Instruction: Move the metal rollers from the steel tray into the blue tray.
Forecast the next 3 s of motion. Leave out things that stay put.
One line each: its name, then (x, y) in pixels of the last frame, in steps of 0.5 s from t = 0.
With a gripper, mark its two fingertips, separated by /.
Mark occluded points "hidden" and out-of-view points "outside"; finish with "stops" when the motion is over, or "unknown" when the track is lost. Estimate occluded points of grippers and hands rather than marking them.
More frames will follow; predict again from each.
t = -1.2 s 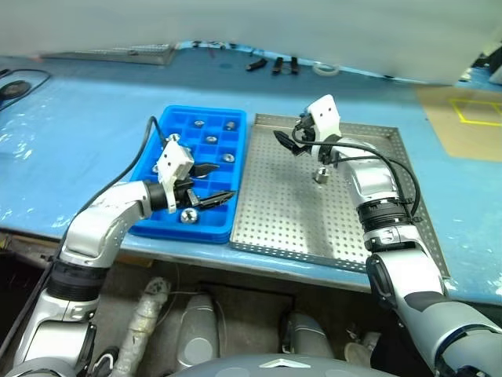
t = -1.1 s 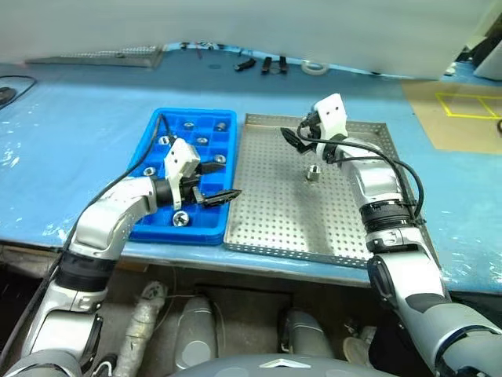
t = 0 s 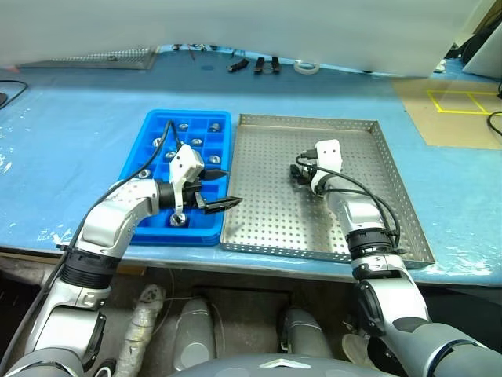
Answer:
metal roller: (305, 174) (302, 161) (252, 158) hidden (237, 196) (239, 191) (220, 193)
left gripper: (242, 199)/(229, 173) (240, 201)/(227, 174) (213, 214)/(196, 189) (202, 219)/(181, 196) (202, 219)/(179, 196) (210, 206)/(190, 182) (256, 191)/(241, 167)
right gripper: (291, 167)/(309, 158) (289, 158)/(300, 150) (235, 159)/(244, 149) (222, 174)/(230, 160) (220, 187)/(234, 163) (233, 166)/(251, 147) (298, 170)/(324, 160)

